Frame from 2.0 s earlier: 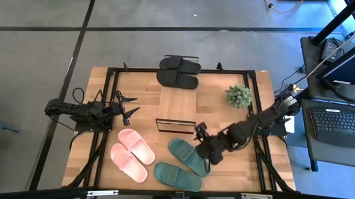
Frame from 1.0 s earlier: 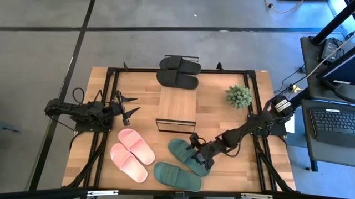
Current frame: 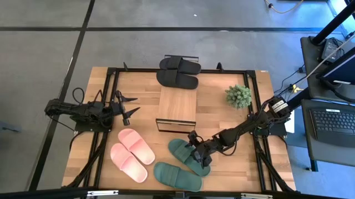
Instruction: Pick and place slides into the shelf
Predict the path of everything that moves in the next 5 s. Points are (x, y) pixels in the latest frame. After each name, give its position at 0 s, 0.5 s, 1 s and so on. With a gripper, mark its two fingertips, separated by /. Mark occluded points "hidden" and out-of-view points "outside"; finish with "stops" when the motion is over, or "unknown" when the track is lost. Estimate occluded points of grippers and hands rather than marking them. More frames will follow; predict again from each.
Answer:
green slide sandal: (189, 157) (190, 156) (191, 155) (195, 151) (187, 147) (182, 113) (179, 96) (176, 92) stops
robot's right gripper: (189, 154)/(185, 147) (188, 151)/(186, 147) (187, 149)/(187, 148) (189, 144)/(189, 144) (185, 141)/(185, 141) (177, 108)/(176, 108) (170, 88)/(170, 88) (170, 85)/(170, 85) (171, 89)/(170, 88) (173, 87)/(172, 87) (172, 86)/(172, 86)

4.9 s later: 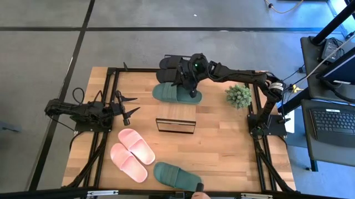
robot's right gripper: (172, 86)/(172, 85) (171, 88)/(171, 87) (172, 89)/(170, 86) (171, 88)/(170, 85) (172, 89)/(170, 85) (172, 88)/(170, 83) (173, 89)/(168, 80) (172, 88)/(168, 79) (171, 87)/(168, 79) (170, 89)/(167, 81) (175, 90)/(171, 81)

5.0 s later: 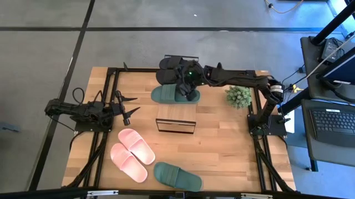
robot's right gripper: (175, 90)/(171, 81) (184, 87)/(180, 78) (192, 109)/(187, 100) (193, 143)/(187, 133) (186, 165)/(180, 157) (182, 173)/(175, 164) (179, 173)/(172, 164) (177, 171)/(170, 163) (176, 171)/(169, 163) (175, 169)/(168, 161) (173, 167)/(170, 162)

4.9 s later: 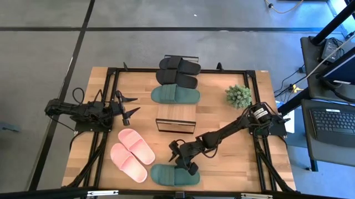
green slide sandal: (175, 175) (176, 173) (177, 167) (175, 143) (173, 118) (171, 105) (172, 108) stops
robot's right gripper: (174, 168)/(169, 162) (172, 165)/(171, 164) (178, 162)/(178, 162) (183, 124)/(183, 124) (175, 98)/(175, 98) (170, 96)/(170, 96) (172, 99)/(172, 99) (173, 103)/(173, 103) (174, 103)/(173, 102) (175, 104)/(173, 98) (178, 102)/(176, 94)

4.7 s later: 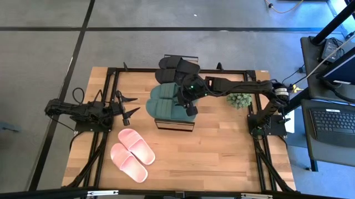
robot's left gripper: (138, 99)/(140, 107) (138, 99)/(140, 107) (138, 99)/(140, 107) (138, 99)/(140, 107) (138, 99)/(140, 107) (138, 99)/(140, 107) (139, 101)/(141, 109) (139, 102)/(141, 110) (139, 102)/(141, 110) (138, 106)/(138, 114) (137, 108)/(137, 115)
robot's right gripper: (176, 104)/(174, 97) (172, 98)/(171, 89) (162, 107)/(159, 99) (162, 109)/(160, 102) (162, 111)/(159, 104) (167, 104)/(165, 95) (180, 109)/(178, 101) (190, 116)/(188, 109) (200, 118)/(199, 110) (202, 116)/(203, 108) (202, 116)/(202, 107)

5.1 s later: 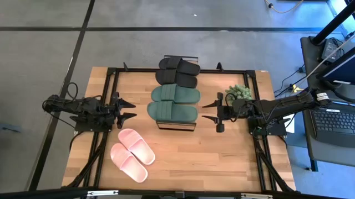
robot's left gripper: (136, 107)/(137, 114) (130, 100)/(132, 108) (120, 110)/(119, 117) (130, 127)/(125, 133) (136, 133)/(130, 138) (141, 129)/(136, 135) (138, 121)/(134, 127) (140, 115)/(137, 120) (142, 116)/(139, 122) (142, 119)/(139, 125) (145, 113)/(145, 121)
robot's right gripper: (202, 116)/(202, 107) (201, 113)/(202, 105) (196, 105)/(197, 97) (194, 103)/(195, 95) (193, 106)/(195, 98) stops

